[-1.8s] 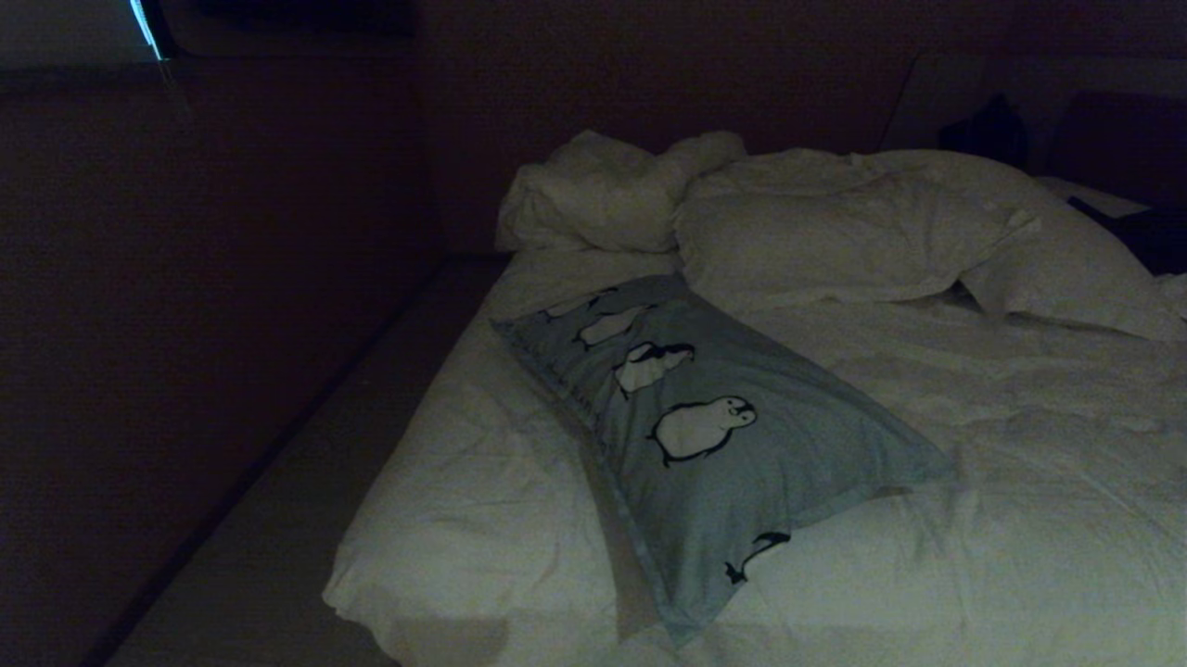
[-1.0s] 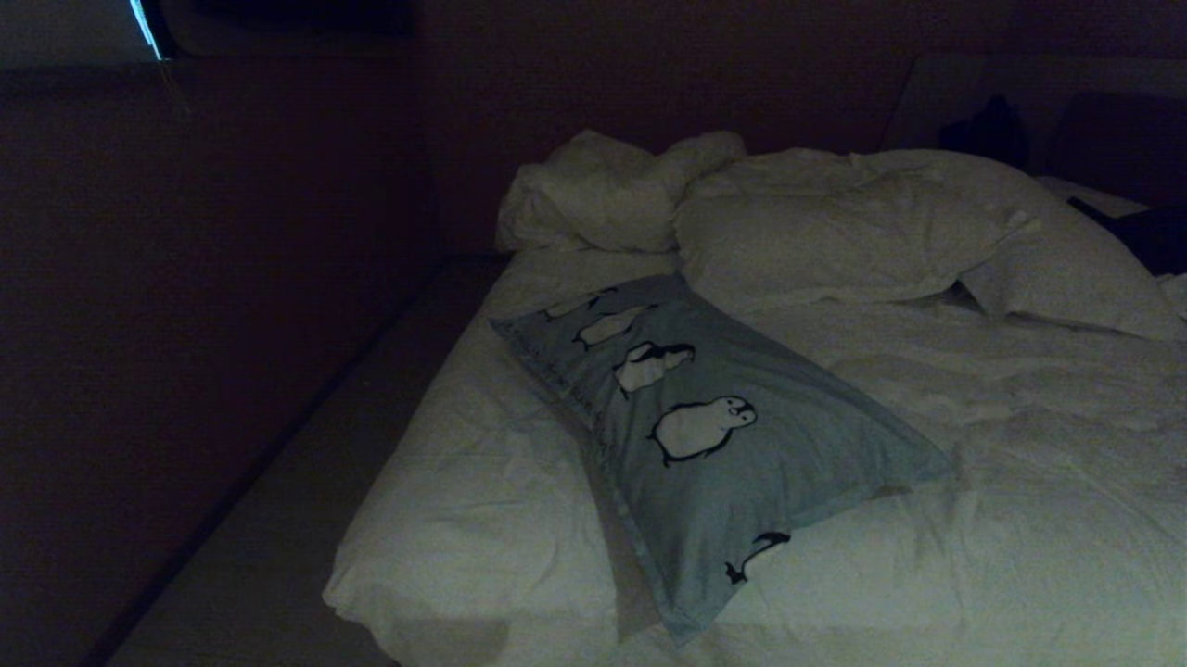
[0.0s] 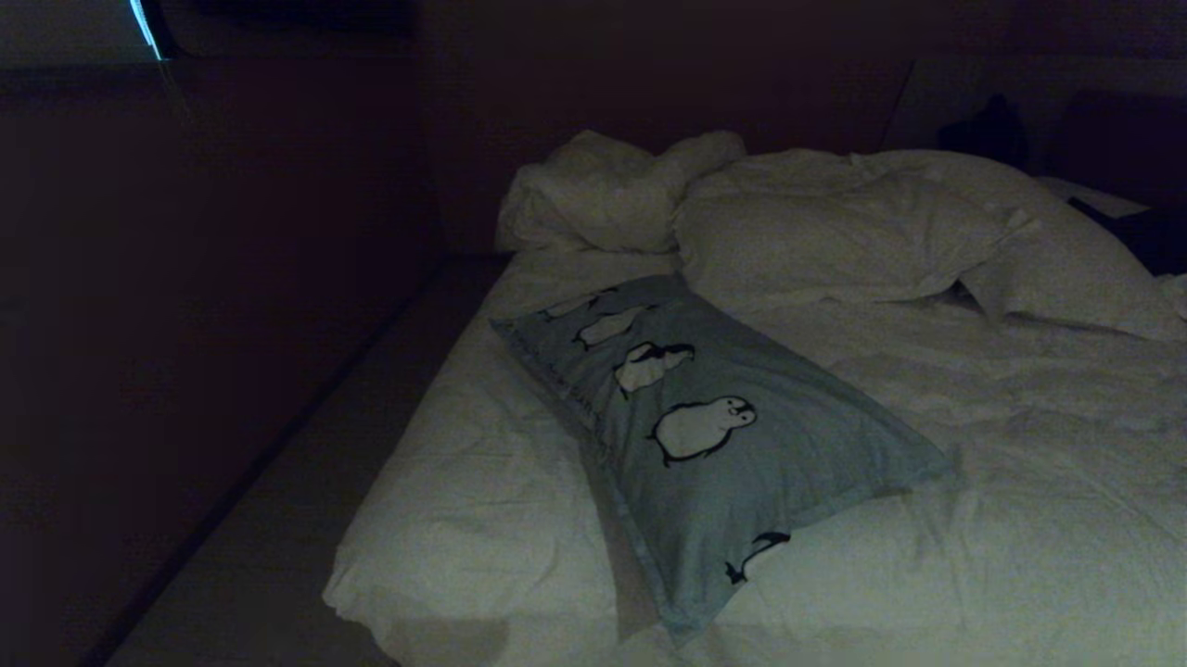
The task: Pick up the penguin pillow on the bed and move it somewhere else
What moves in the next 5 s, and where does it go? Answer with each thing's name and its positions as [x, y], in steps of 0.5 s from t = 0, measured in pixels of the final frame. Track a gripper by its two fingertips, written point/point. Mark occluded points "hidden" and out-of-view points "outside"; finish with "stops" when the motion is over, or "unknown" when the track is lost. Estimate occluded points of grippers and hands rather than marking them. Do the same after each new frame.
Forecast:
blue penguin pillow: [709, 422] [709, 422] [709, 422] [709, 422] [709, 422] [709, 422] [709, 422] [709, 422] [700, 422] [688, 422] [683, 417]
robot's right gripper: outside outside [1080, 446]/[1080, 446] [940, 342]/[940, 342] [847, 319]/[848, 319] [793, 328]/[793, 328] [745, 350]/[778, 343] [723, 374]/[774, 356] [703, 421]/[758, 394] [691, 456]/[745, 427] [700, 459]/[733, 441]

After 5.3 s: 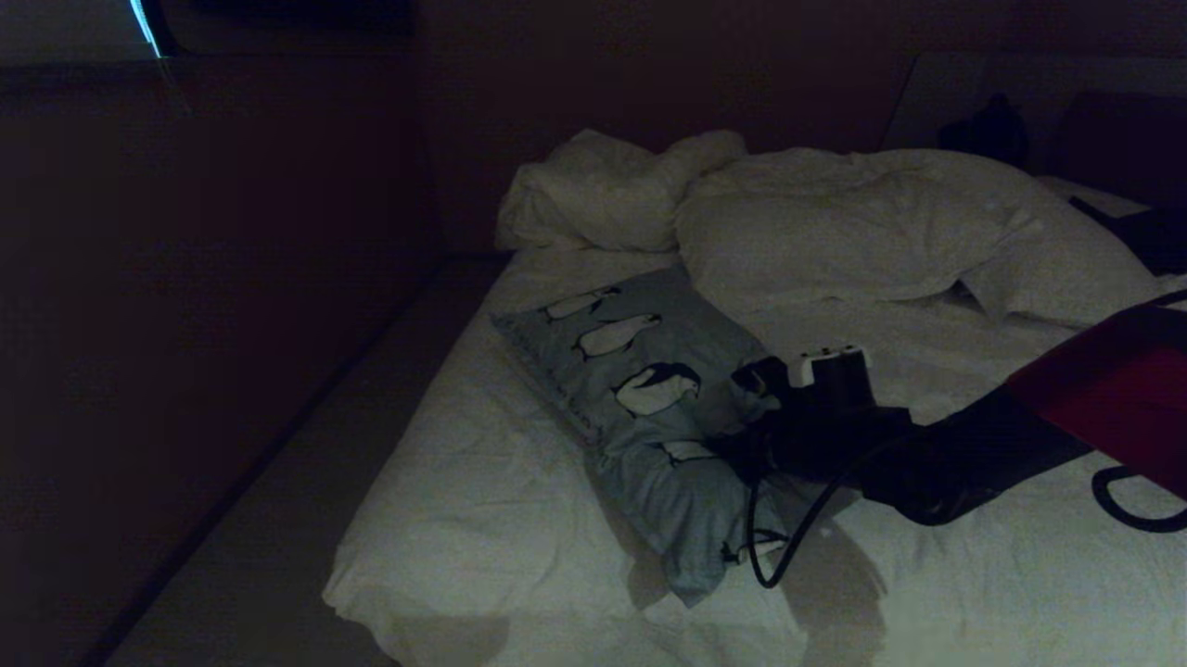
blue penguin pillow: [681, 413] [694, 405] [720, 393] [828, 358] [932, 305] [1013, 254] [1020, 249] [1035, 245] [1052, 238] [1069, 232] [1082, 234]
robot's right gripper: [709, 446]/[730, 435] [738, 407]/[739, 406] [762, 363]/[763, 363] [822, 279]/[824, 278] [974, 177]/[976, 177] [1085, 119]/[1088, 119] [1095, 113]/[1098, 113] [1117, 107]/[1120, 107] [1154, 99]/[1157, 99] outside outside

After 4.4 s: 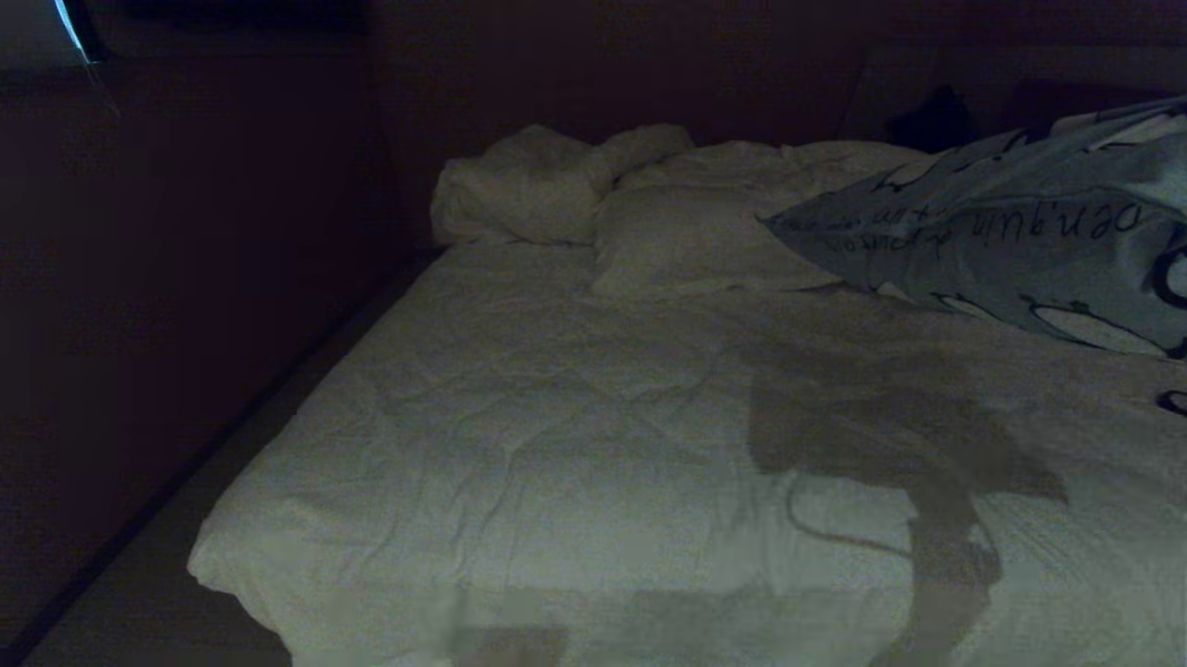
blue penguin pillow: [1066, 232] [1079, 234] [1092, 236] [1098, 241] [1098, 241] [1099, 242] [1099, 244] [1099, 244] [1096, 243] [1088, 245] [1076, 250]
robot's right gripper: [1185, 95]/outside outside outside outside outside outside outside outside outside outside outside

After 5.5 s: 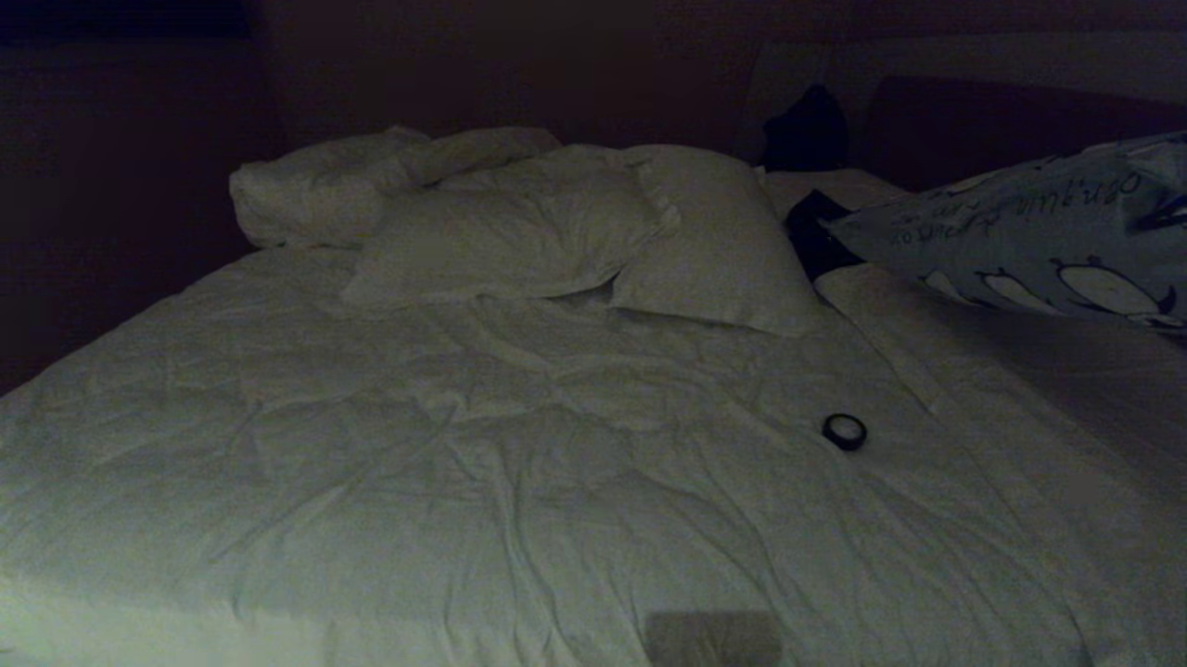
blue penguin pillow: [1074, 232] [1084, 235] [1085, 279] [1086, 305] [1087, 315] [1081, 321] stops
robot's right gripper: outside [1182, 135]/[1184, 136] [1168, 206]/[1169, 206] [1159, 290]/[1161, 290] [1172, 294]/outside [1184, 254]/outside outside [1169, 352]/[1170, 352] [1092, 496]/[1092, 496] [1088, 622]/[1088, 622] outside

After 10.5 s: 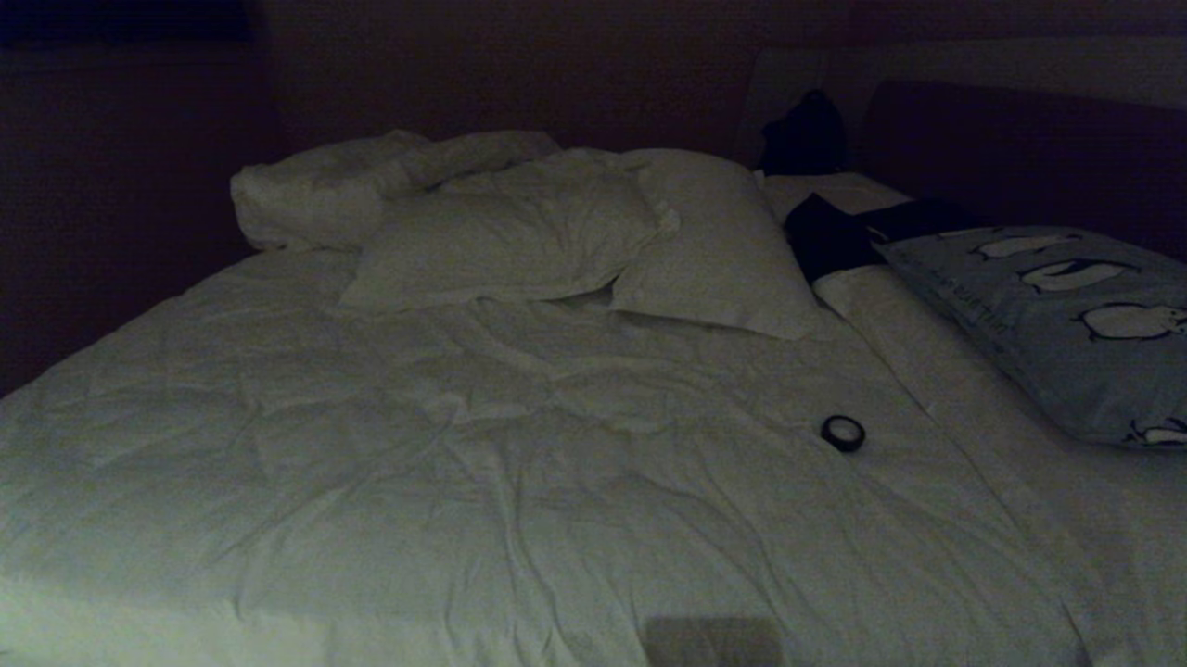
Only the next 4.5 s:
robot's right gripper: outside outside outside outside outside outside outside outside outside [1140, 350]/[1140, 350]

